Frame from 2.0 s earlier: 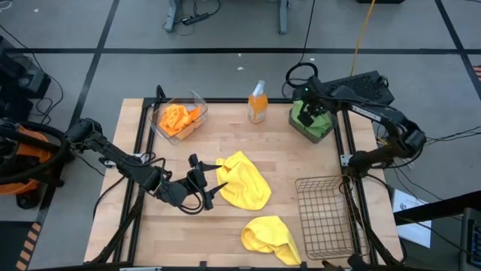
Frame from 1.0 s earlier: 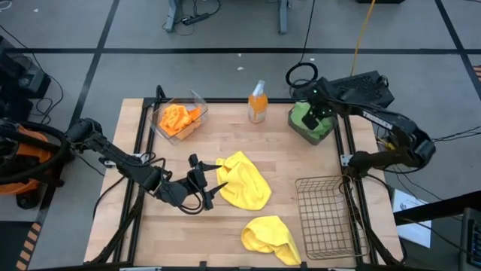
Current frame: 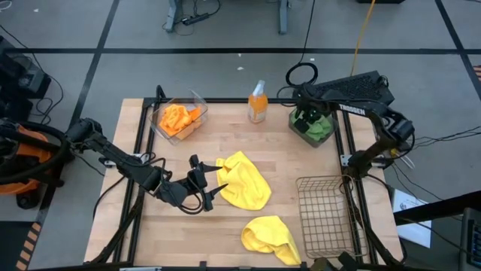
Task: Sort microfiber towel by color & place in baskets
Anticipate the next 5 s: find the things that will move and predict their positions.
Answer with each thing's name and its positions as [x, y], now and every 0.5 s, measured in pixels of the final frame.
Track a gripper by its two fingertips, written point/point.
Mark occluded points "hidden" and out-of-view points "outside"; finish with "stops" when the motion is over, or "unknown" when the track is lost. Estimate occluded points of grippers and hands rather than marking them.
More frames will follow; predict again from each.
yellow microfiber towel: [243, 181] [243, 181] [243, 181] [243, 181] [243, 181] [243, 181] [243, 181] [244, 177] [244, 174] [246, 170] [248, 174]
robot's left gripper: [223, 168]/[228, 184] [223, 168]/[228, 184] [223, 168]/[228, 184] [223, 168]/[228, 184] [228, 168]/[233, 183] [230, 172]/[236, 187] [232, 175]/[235, 184] [234, 177]/[234, 178] [239, 172]/[239, 173] [242, 172]/[242, 173] [243, 177]/[243, 178]
robot's right gripper: [308, 118]/[308, 118] [321, 117]/[321, 117] [320, 116]/[320, 116] [321, 121]/[321, 121] [322, 123]/[322, 123] [302, 145]/[302, 145] [287, 159]/[287, 159] [273, 179]/[273, 179] [260, 180]/[260, 178] [255, 186]/[258, 174] [256, 193]/[258, 174]

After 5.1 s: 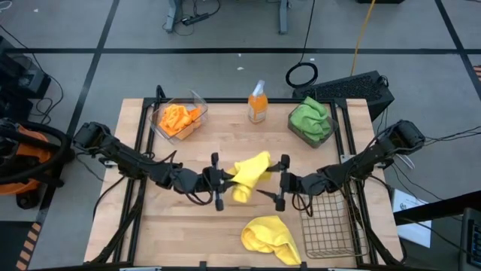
yellow microfiber towel: [249, 175] [249, 181] [247, 187] [244, 193] [244, 191] [249, 190] [250, 190] [249, 191] [248, 190] [246, 185] [245, 183]
robot's left gripper: [243, 179]/[243, 180] [243, 180]/[243, 181] [244, 186]/[244, 186] [243, 197]/[243, 198] [241, 200]/[240, 206] [234, 197]/[232, 220] [244, 190]/[246, 210] [249, 179]/[251, 198] [251, 183]/[251, 185] [247, 180]/[247, 181] [243, 183]/[243, 184]
robot's right gripper: [256, 190]/[259, 171] [263, 208]/[263, 188] [265, 195]/[270, 176] [249, 189]/[251, 177] [251, 182]/[251, 182] [253, 180]/[253, 179] [247, 180]/[247, 180] [246, 185]/[247, 184] [248, 190]/[248, 187] [266, 195]/[267, 180] [252, 191]/[254, 181]

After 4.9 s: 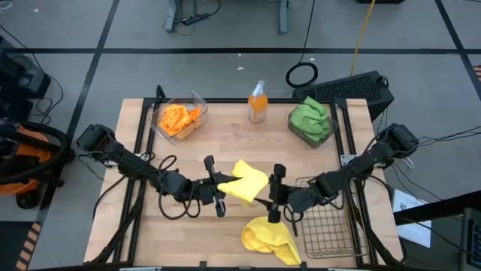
yellow microfiber towel: [245, 182] [246, 186] [250, 187] [253, 188] [250, 193] [253, 187] stops
robot's left gripper: [243, 181]/[243, 182] [241, 194]/[241, 195] [247, 196]/[246, 198] [249, 191]/[249, 192] [250, 186]/[250, 188] [251, 179]/[251, 181] [250, 185]/[250, 187] [249, 196]/[248, 197] [252, 189]/[252, 190] [253, 188]/[252, 189] [253, 185]/[253, 186]
robot's right gripper: [252, 197]/[254, 183] [256, 183]/[256, 183] [264, 177]/[264, 177] [263, 194]/[263, 186] [265, 210]/[261, 186] [272, 210]/[274, 190] [259, 193]/[263, 182] [265, 185]/[265, 184] [263, 192]/[263, 189] [261, 200]/[262, 183] [261, 209]/[260, 190]

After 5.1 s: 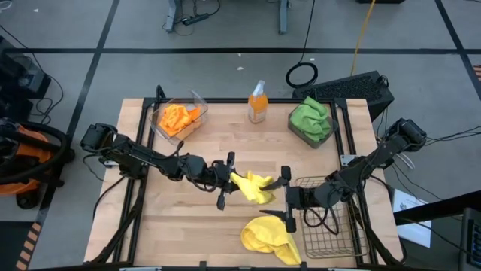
yellow microfiber towel: [254, 187] [254, 184] [253, 185] [288, 198] [314, 200] [322, 209] [324, 214] [325, 218] stops
yellow microfiber towel: [271, 238] [271, 238] [271, 238] [271, 238] [271, 238] [271, 238] [271, 238] [271, 238] [267, 232] [262, 225] [256, 219]
robot's left gripper: [253, 183]/[253, 185] [253, 182]/[253, 183] [253, 186]/[252, 189] [248, 193]/[243, 210] [251, 201]/[247, 217] [258, 206]/[254, 221] [258, 213]/[254, 229] [254, 222]/[248, 237] [252, 227]/[246, 237] [252, 218]/[251, 218] [253, 206]/[253, 207]
robot's right gripper: [259, 210]/[258, 190] [254, 198]/[255, 182] [254, 188]/[255, 187] [287, 194]/[287, 194] [317, 191]/[317, 191] [320, 197]/[320, 196] [317, 212]/[322, 200] [314, 226]/[314, 207] [302, 225]/[299, 204] [291, 234]/[289, 212] [269, 225]/[270, 204]

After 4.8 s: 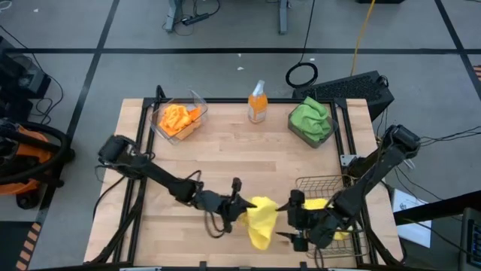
yellow microfiber towel: [259, 221] [252, 217] [244, 214] [247, 201] [260, 170] [263, 157] [261, 158] [259, 157] [257, 157] [256, 157] [253, 172]
robot's left gripper: [256, 207]/[256, 207] [248, 204]/[248, 204] [248, 209]/[248, 209] [242, 188]/[242, 195] [234, 209]/[233, 227] [255, 175]/[260, 189] [246, 162]/[247, 162] [239, 193]/[242, 205] [256, 183]/[261, 196] [258, 168]/[260, 172] [244, 170]/[244, 171]
robot's right gripper: [277, 233]/[277, 212] [260, 215]/[263, 193] [249, 212]/[250, 192] [252, 200]/[252, 199] [275, 159]/[275, 159] [272, 155]/[272, 154] [266, 164]/[266, 164] [267, 165]/[267, 165] [266, 154]/[266, 154] [265, 156]/[265, 156] [265, 185]/[265, 185]

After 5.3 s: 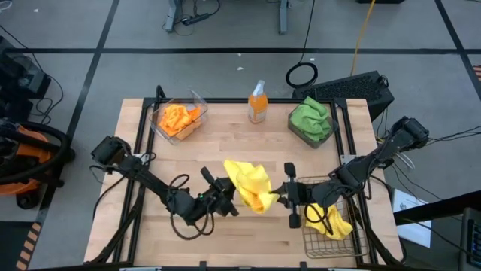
yellow microfiber towel: [251, 184] [249, 194] [247, 202] [249, 205] [250, 208] [289, 201] [320, 197] [319, 204] stops
robot's left gripper: [243, 175]/[243, 176] [251, 193]/[251, 193] [255, 204]/[255, 204] [256, 210]/[256, 215] [242, 217]/[240, 228] [230, 211]/[229, 223] [231, 211]/[229, 222] [232, 209]/[231, 220] [235, 203]/[234, 215] [249, 189]/[247, 200] [252, 162]/[252, 163]
robot's right gripper: [265, 196]/[265, 196] [253, 201]/[253, 195] [249, 208]/[249, 188] [250, 210]/[250, 207] [256, 208]/[256, 206] [295, 196]/[294, 194] [326, 193]/[327, 191] [320, 206]/[321, 199] [329, 207]/[332, 192] [305, 171]/[305, 166] [308, 164]/[308, 164]

